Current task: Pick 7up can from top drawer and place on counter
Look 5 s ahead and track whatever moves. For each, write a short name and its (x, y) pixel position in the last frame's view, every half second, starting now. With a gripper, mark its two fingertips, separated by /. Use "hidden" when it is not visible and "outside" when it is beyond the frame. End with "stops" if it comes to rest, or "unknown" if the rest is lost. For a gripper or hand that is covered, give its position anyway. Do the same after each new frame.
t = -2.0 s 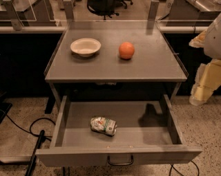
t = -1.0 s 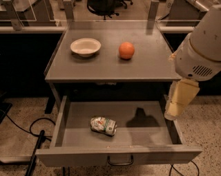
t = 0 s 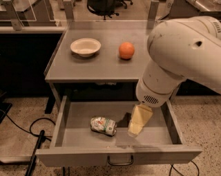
robot gripper with yellow fingers: (132, 135)/(139, 87) (124, 134)/(131, 91) (115, 132)/(123, 96) (111, 133)/(119, 98) (97, 135)/(106, 103) (97, 136)/(106, 104) (96, 137)/(106, 107) (96, 139)/(106, 109) (96, 140)/(106, 111) (97, 142)/(107, 113) (97, 143)/(108, 114)

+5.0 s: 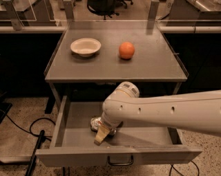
7up can: (104, 126) (104, 126) (104, 125) (104, 125) (104, 125) (114, 120) (136, 110) (157, 104) (177, 99) (174, 86) (169, 70)
robot gripper with yellow fingers: (97, 143)/(108, 114) (101, 136)/(108, 118) (103, 133)/(109, 119) (103, 133)/(109, 119) (103, 133)/(109, 119) (112, 127)/(120, 114) (131, 118)/(143, 104) (150, 111)/(165, 98) (169, 105)/(188, 93) (165, 92)/(185, 80) (160, 76)/(181, 65)

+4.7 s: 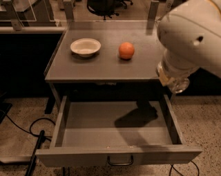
7up can: (173, 78) (168, 66) (164, 59) (160, 54) (155, 48) (157, 47) (160, 49) (160, 53) (157, 57) (156, 59) (157, 59)
robot gripper with yellow fingers: (163, 85)/(184, 73) (159, 72)/(179, 61) (155, 64)/(176, 54) (151, 59)/(172, 49) (145, 54)/(165, 44) (148, 53)/(167, 43) (151, 54)/(171, 46) (152, 57)/(171, 50) (150, 61)/(167, 54) (149, 62)/(167, 55) (150, 63)/(167, 56)

